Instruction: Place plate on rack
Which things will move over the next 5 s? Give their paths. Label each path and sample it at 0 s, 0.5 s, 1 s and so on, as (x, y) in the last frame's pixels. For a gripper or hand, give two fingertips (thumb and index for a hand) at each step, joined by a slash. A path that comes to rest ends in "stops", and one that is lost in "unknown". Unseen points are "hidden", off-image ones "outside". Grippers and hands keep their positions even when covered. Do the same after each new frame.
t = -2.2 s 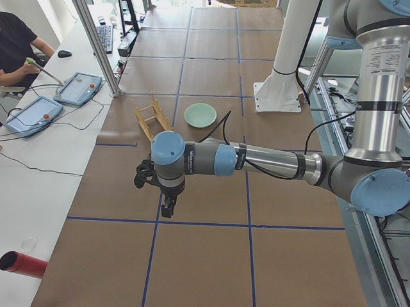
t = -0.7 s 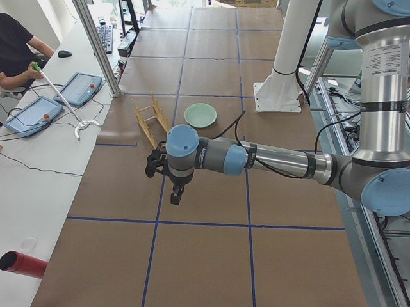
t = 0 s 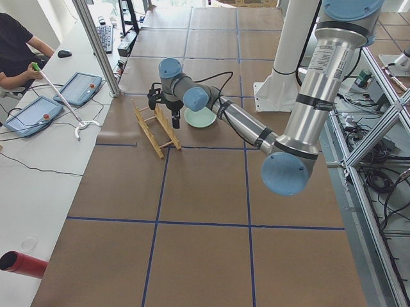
light green plate: (201, 115) (201, 115) (201, 115) (201, 115) (201, 115) (201, 115) (193, 102) (184, 85) (169, 75) (150, 73) (142, 76)
robot gripper: (176, 129)/(176, 126) (184, 121)/(183, 118) (192, 114)/(191, 111) (197, 109)/(196, 105) (197, 110)/(197, 107) (197, 109)/(197, 106) (192, 93)/(191, 91) (185, 72)/(184, 70) (173, 64)/(172, 62) (158, 66)/(157, 64) (152, 71)/(151, 69)
hand (as seen in image) on the left: (37, 65)/(42, 74) (47, 59)/(53, 66) (57, 54)/(63, 59) (65, 51)/(71, 53) stops

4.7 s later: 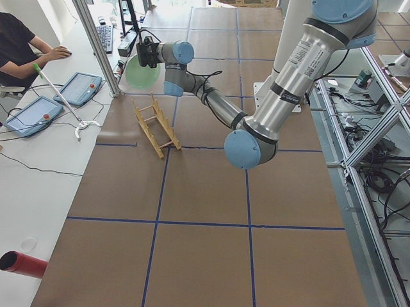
light green plate: (142, 72) (142, 78) (141, 85) (141, 91) (142, 97) (143, 99) (144, 100) hidden hidden hidden hidden
robot gripper: (152, 67)/(151, 65) (151, 74)/(150, 72) (150, 80)/(150, 78) (150, 86)/(149, 84) (150, 92)/(149, 90) (150, 93)/(149, 91) (150, 95)/(148, 91) (144, 120)/(141, 115) (137, 146)/(135, 141) (144, 171)/(142, 167) (168, 195)/(167, 192)
hand (as seen in image) on the left: (65, 51)/(72, 53) (65, 51)/(72, 53) (65, 51)/(72, 54) (47, 52)/(53, 57) (18, 55)/(24, 62) (27, 59)/(33, 68) (35, 64)/(43, 74) stops

